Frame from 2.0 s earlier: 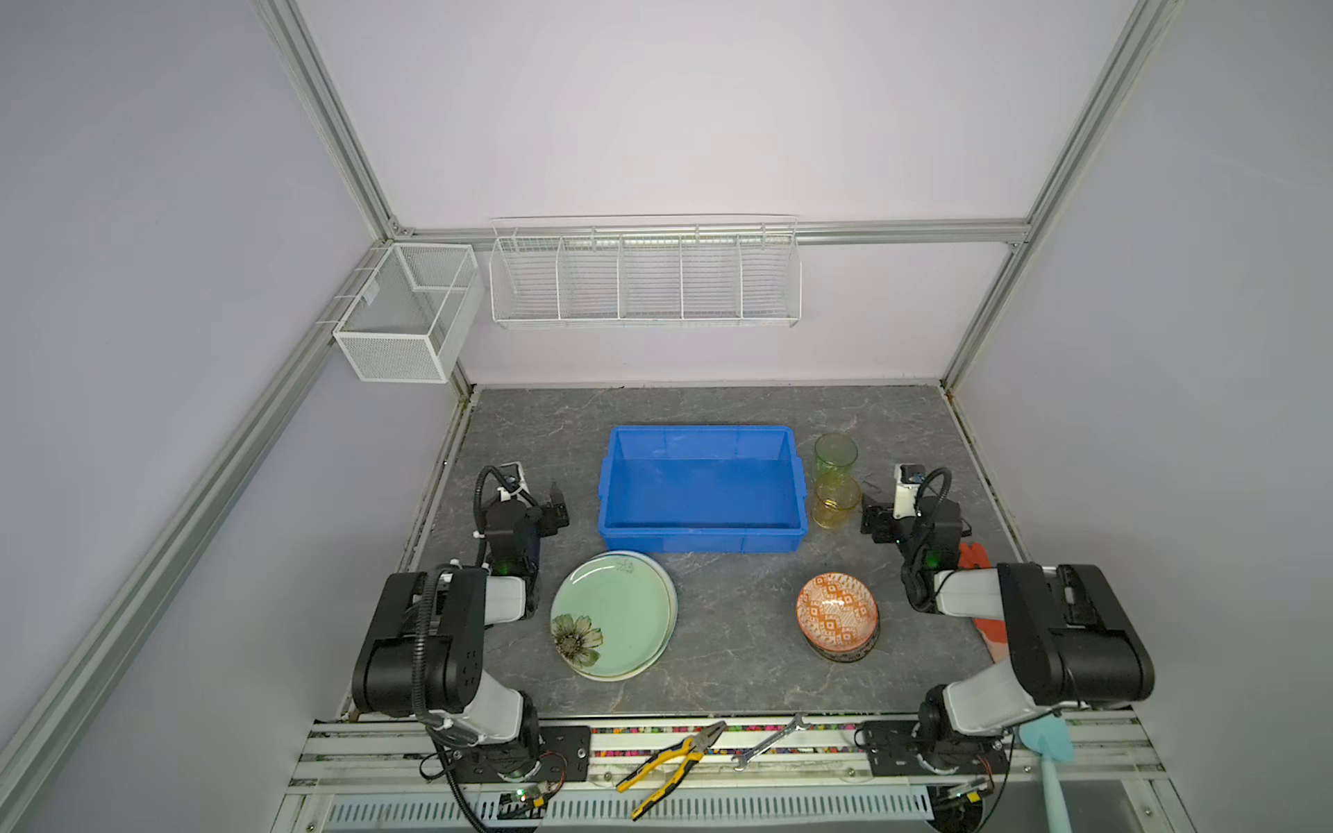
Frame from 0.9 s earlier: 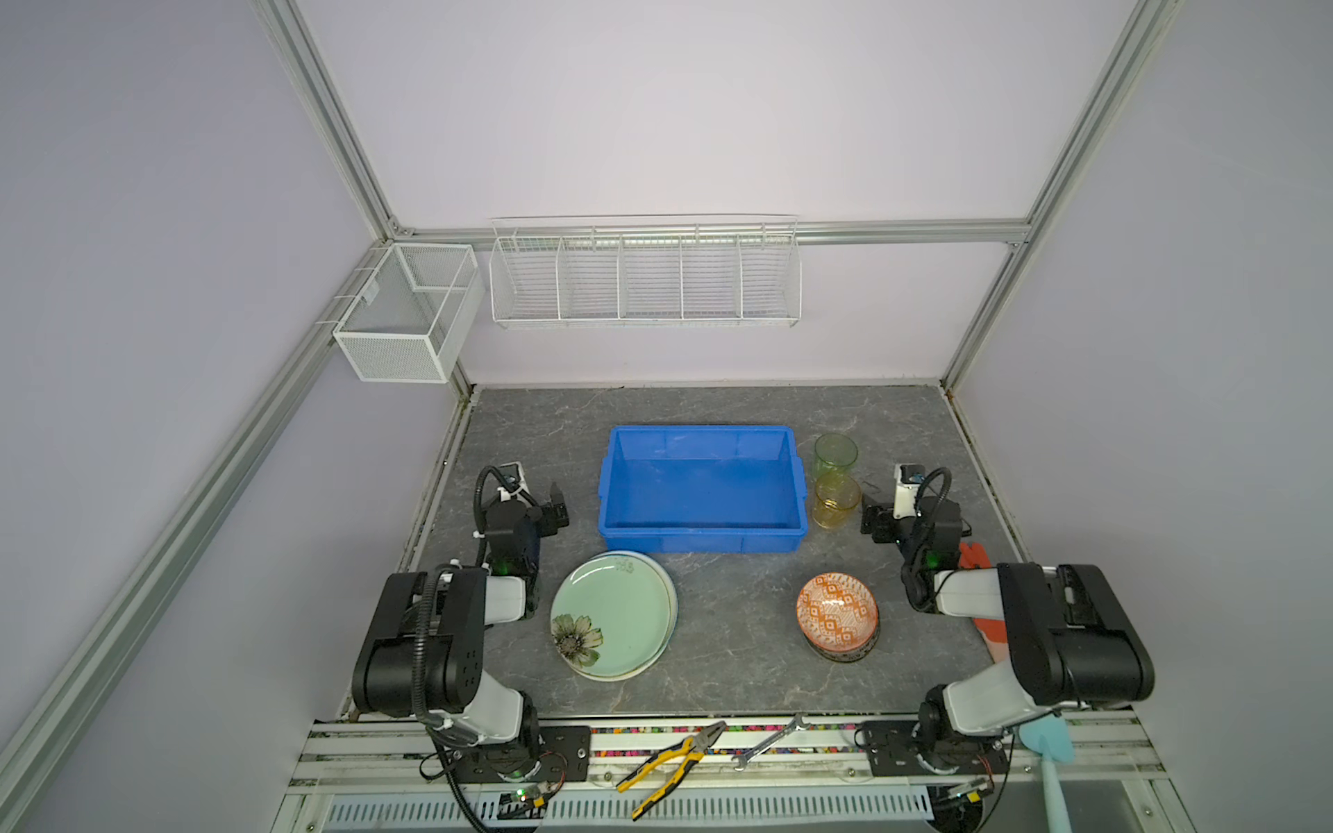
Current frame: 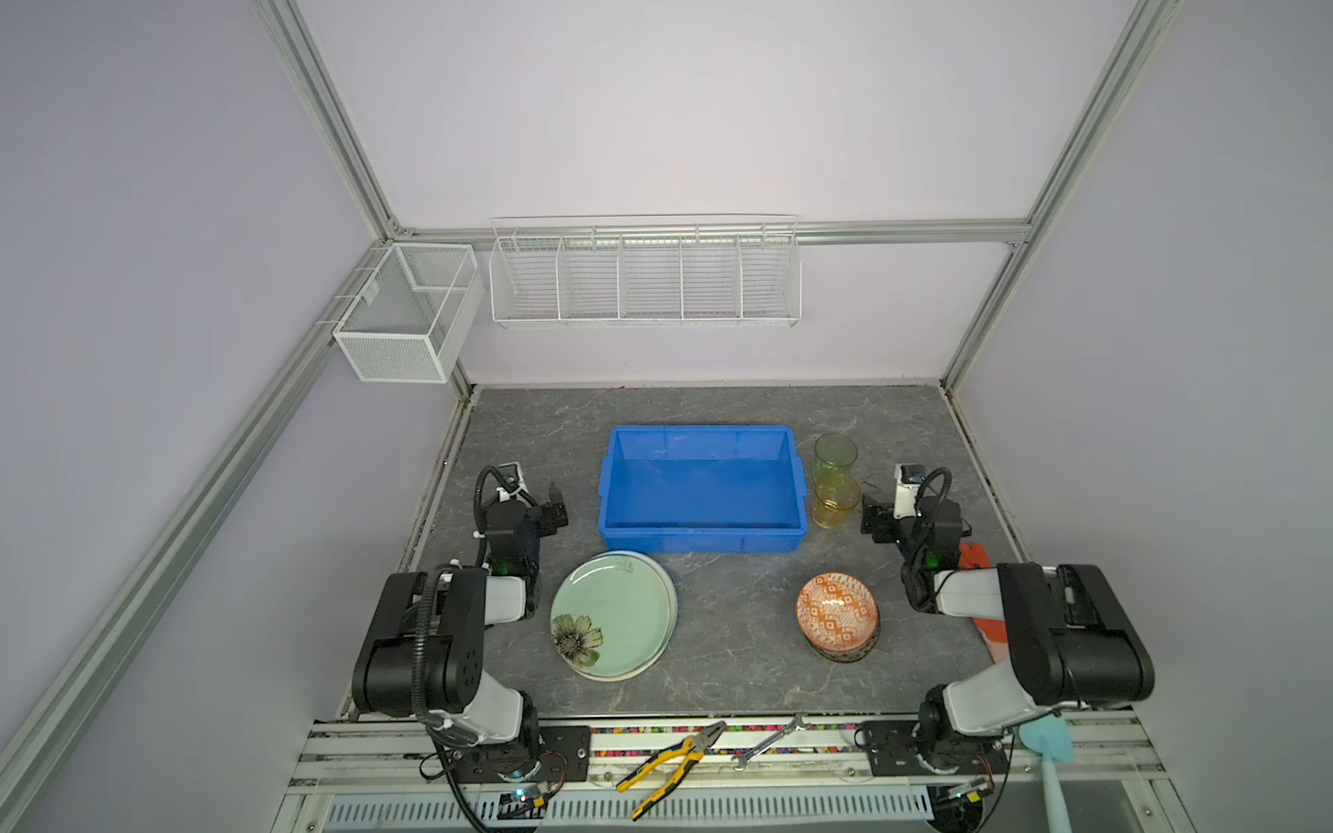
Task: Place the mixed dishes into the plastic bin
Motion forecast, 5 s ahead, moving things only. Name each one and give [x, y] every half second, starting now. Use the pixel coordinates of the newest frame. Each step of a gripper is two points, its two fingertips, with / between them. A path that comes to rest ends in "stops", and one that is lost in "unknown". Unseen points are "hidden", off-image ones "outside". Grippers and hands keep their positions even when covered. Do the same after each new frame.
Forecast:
robot's left gripper: [500, 496]/[552, 486] [469, 468]/[525, 449] [465, 469]/[521, 442] [497, 540]/[549, 508] [521, 595]/[572, 560] [521, 600]/[571, 564] [521, 616]/[569, 575] [524, 630]/[572, 588] [541, 647]/[584, 603] [546, 637]/[583, 593] [551, 636]/[584, 593]
robot's right gripper: [868, 492]/[911, 492] [886, 469]/[932, 472] [895, 442]/[944, 438] [812, 488]/[855, 478] [697, 560]/[736, 541] [645, 582]/[683, 566] [642, 583]/[683, 572] [644, 590]/[684, 580] [636, 599]/[677, 589] [632, 601]/[672, 592] [627, 605]/[669, 597]

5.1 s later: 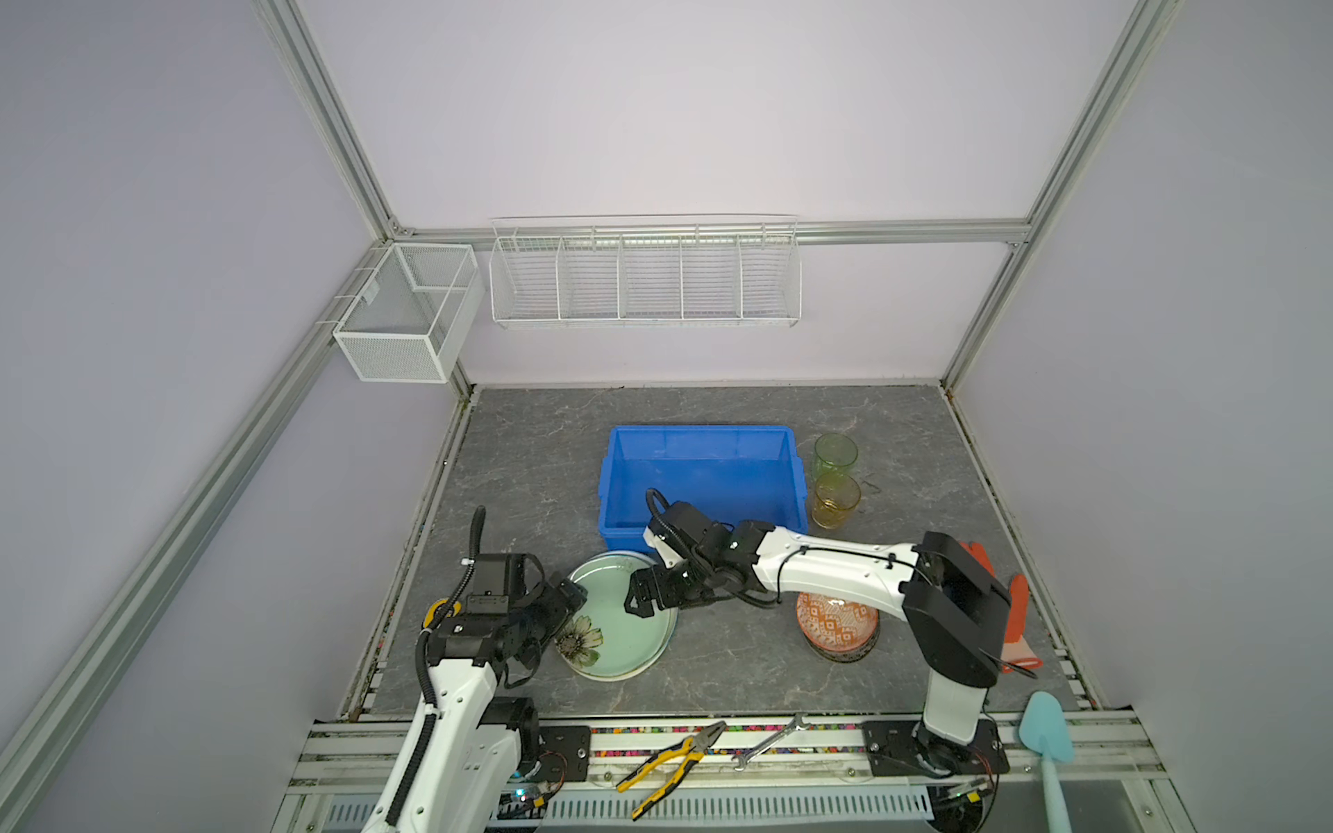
green plate with flower: [612, 614] [612, 614] [609, 616] [606, 616] [605, 613] [604, 611] [606, 613] [619, 607] [644, 589] [653, 581] [655, 575]
robot's left gripper: [551, 635]/[584, 593] [554, 636]/[586, 597] [554, 638]/[582, 602] [554, 640]/[576, 612] [558, 640]/[570, 624] [561, 621]/[564, 618] [562, 627]/[565, 624] [570, 622]/[573, 619] [594, 588]/[597, 586] [603, 577]/[605, 576] [605, 572]/[607, 570]
robot's right gripper: [626, 605]/[668, 596] [618, 607]/[660, 600] [611, 607]/[654, 600] [610, 606]/[652, 599] [610, 606]/[652, 599] [610, 608]/[653, 601] [615, 617]/[658, 609] [644, 595]/[685, 585] [708, 580]/[745, 574] [701, 581]/[730, 579] [694, 570]/[709, 569]

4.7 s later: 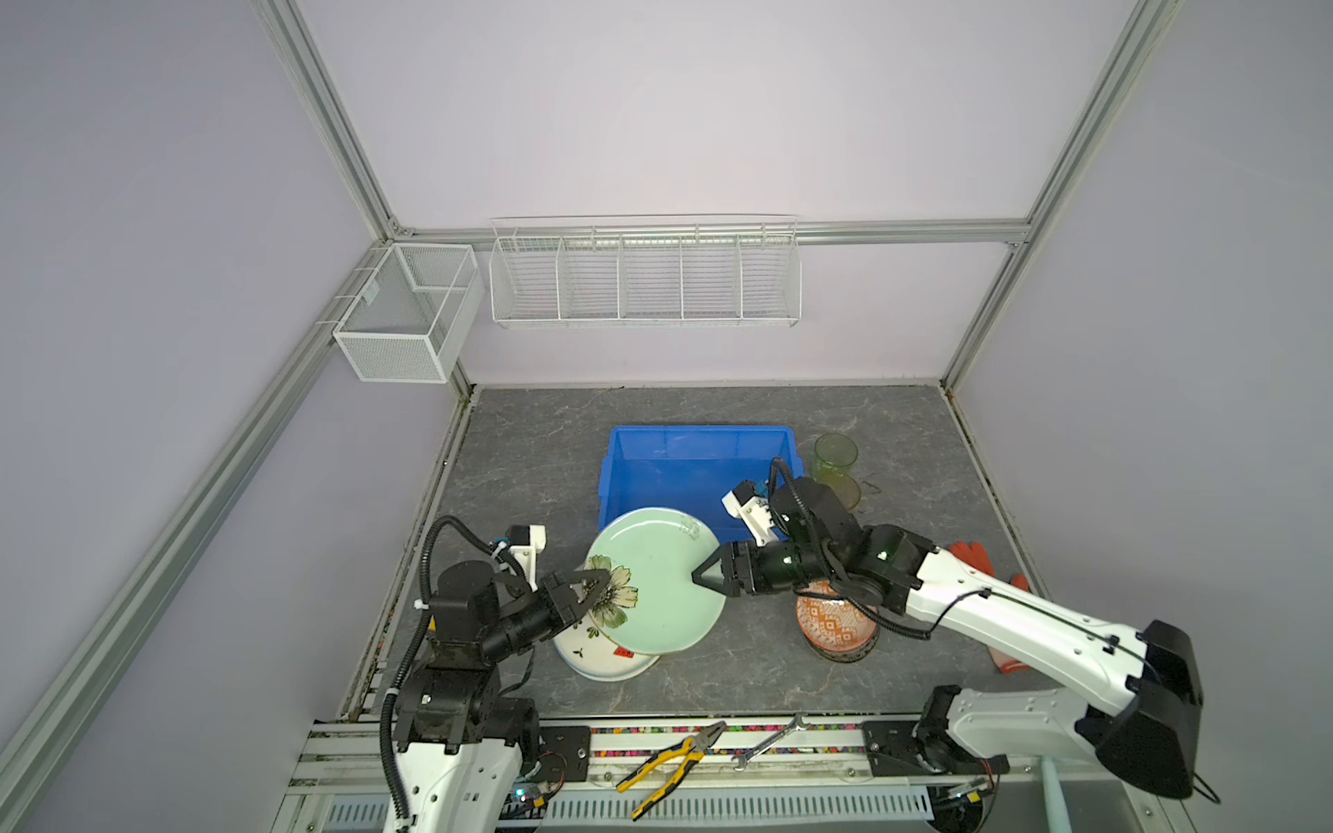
green plate with flower: [654, 579] [656, 573] [663, 570] [673, 562] [677, 504] [673, 473] [669, 476] [667, 480] [672, 487] stops
robot's left gripper: [604, 576]/[606, 574] [606, 571]/[608, 569] [606, 574]/[612, 568] [594, 573]/[618, 553] [569, 552]/[604, 531] [558, 555]/[595, 530] [566, 555]/[601, 530] [573, 558]/[606, 533] stops
robot's right gripper: [694, 576]/[718, 575] [696, 566]/[706, 566] [701, 556]/[703, 556] [714, 546]/[716, 547] [718, 495]/[720, 496] [710, 464]/[713, 465] [701, 465]/[703, 466] [701, 469]/[703, 470] [704, 478]/[706, 479] [700, 475]/[708, 480] [705, 481]/[718, 487]

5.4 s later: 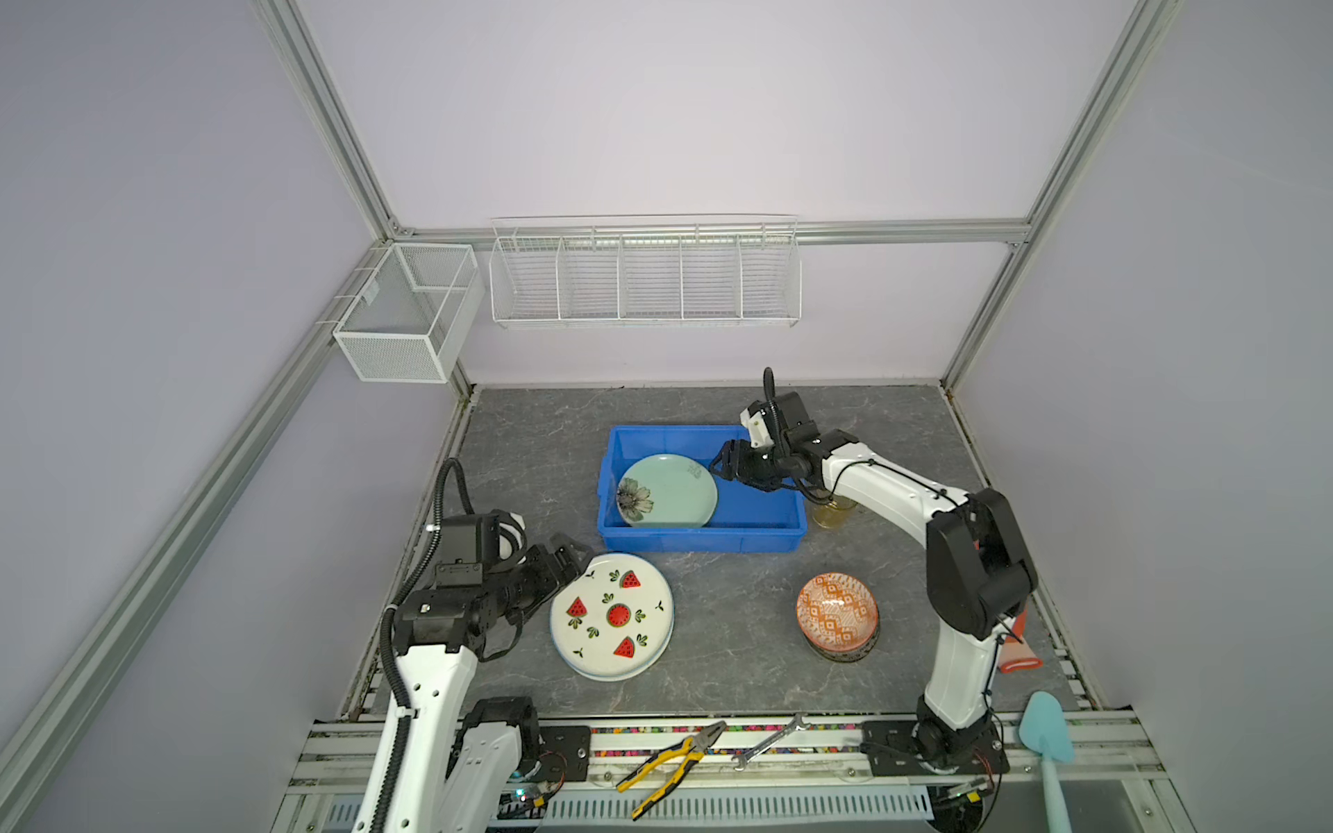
robot's left gripper: [551, 588]/[591, 553] [533, 616]/[575, 575] [524, 631]/[566, 585] [539, 653]/[572, 604] [558, 652]/[586, 603] stops
robot's right gripper: [710, 464]/[735, 472] [679, 531]/[717, 521] [681, 610]/[720, 594] [656, 616]/[697, 602] [645, 613]/[685, 604] [641, 599]/[681, 592] [629, 597]/[670, 588] stops

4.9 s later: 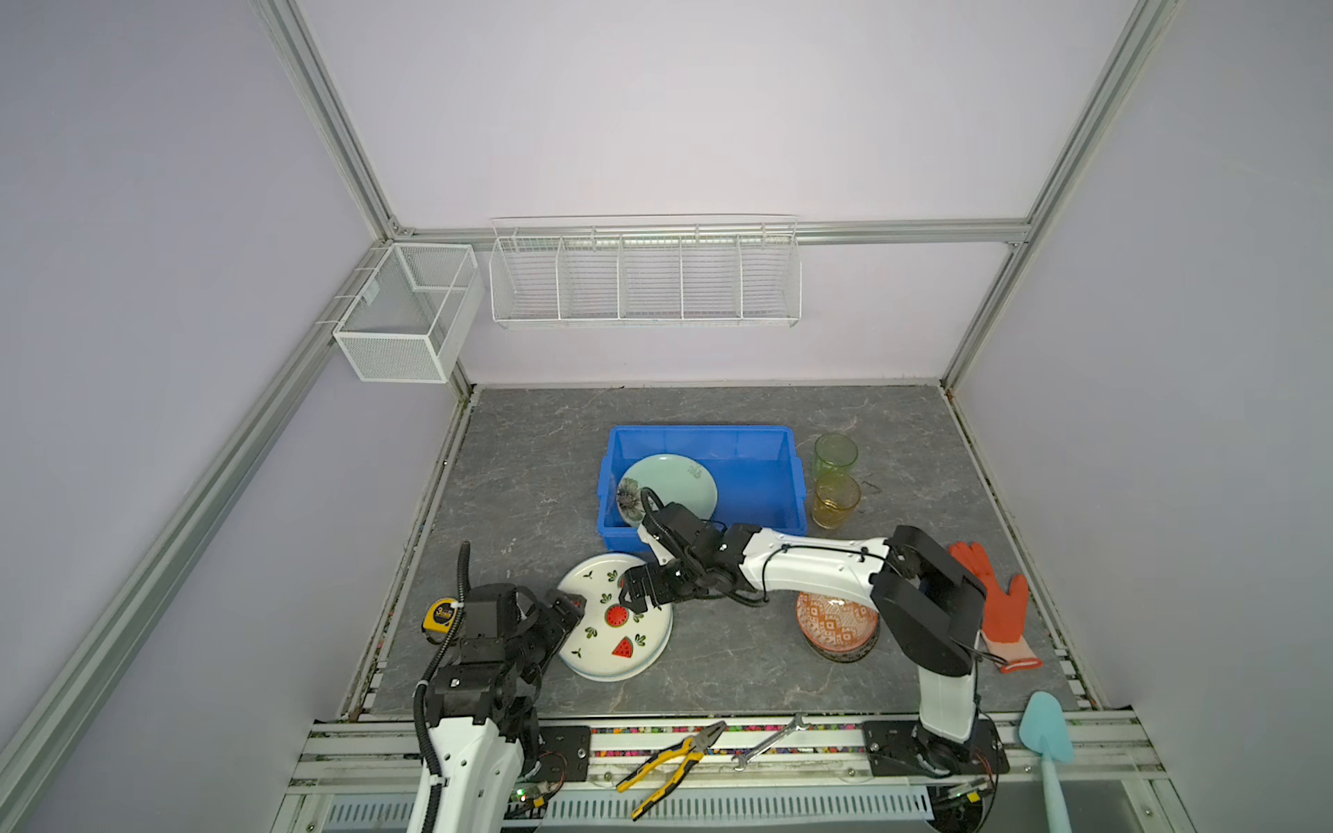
robot's left gripper: [557, 644]/[584, 601] [557, 644]/[584, 602] [554, 650]/[584, 607] [553, 650]/[583, 607] [558, 647]/[587, 605] [560, 648]/[585, 611] [561, 647]/[576, 625] [563, 629]/[571, 617] [565, 622]/[569, 617] [564, 620]/[567, 616] [575, 612]/[579, 608]

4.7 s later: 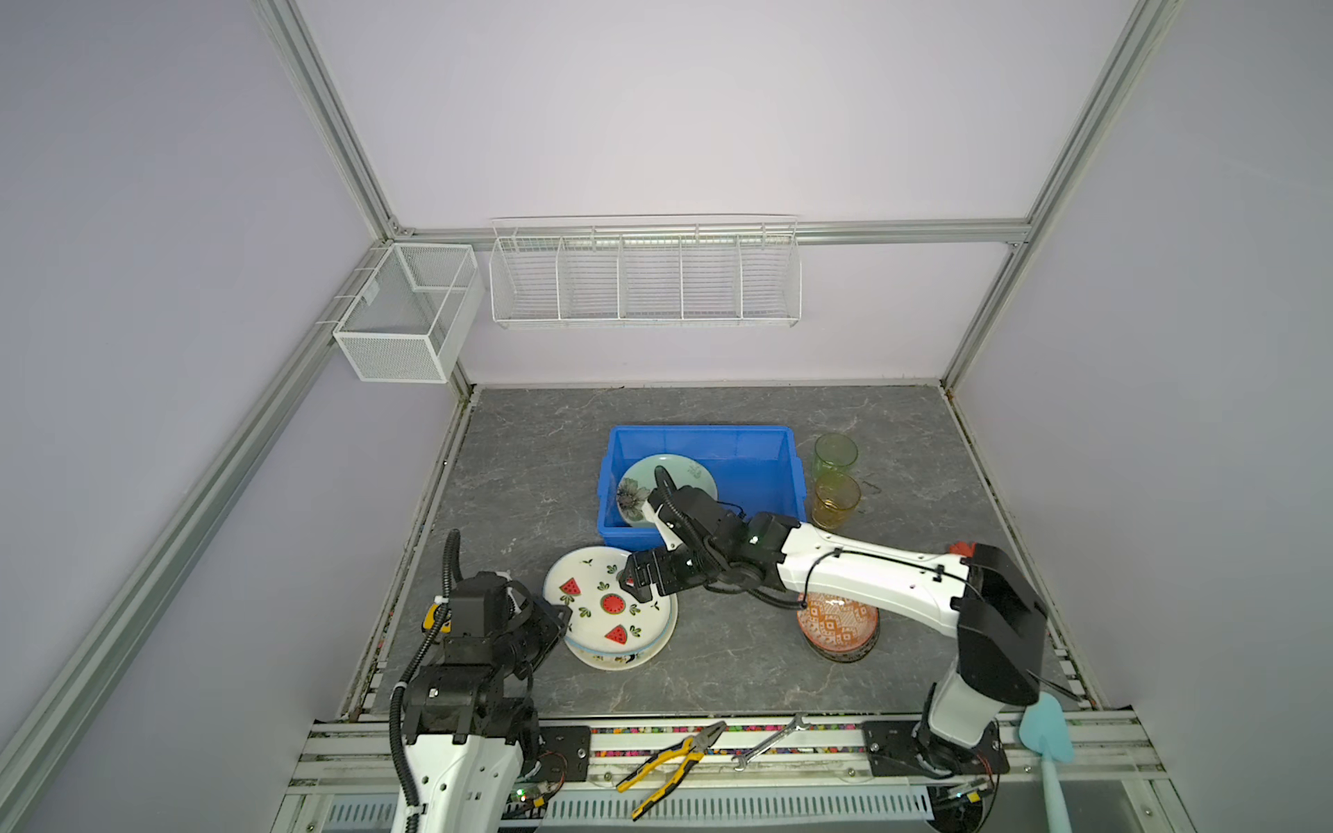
white watermelon-pattern plate: [608, 602] [627, 596] [648, 582] [660, 577] [662, 577] [671, 577] [684, 570] [690, 573] [695, 578] [706, 566] [715, 516]
robot's left gripper: [566, 616]/[569, 611] [579, 605]/[583, 601] [601, 587]/[604, 584] [609, 579]/[611, 576] [611, 581]/[613, 578] [620, 580]/[622, 577] [636, 573]/[639, 570] [640, 569]/[642, 566] [637, 581]/[651, 568] [622, 585]/[651, 563] [592, 564]/[631, 542]
robot's right gripper: [621, 581]/[665, 567] [657, 584]/[699, 571] [721, 584]/[756, 577] [713, 586]/[746, 582] [701, 581]/[730, 580] [696, 566]/[719, 567] [715, 560]/[730, 562] [731, 552]/[737, 554] [737, 560]/[740, 560] [748, 554]/[751, 554] [765, 495]/[768, 496]

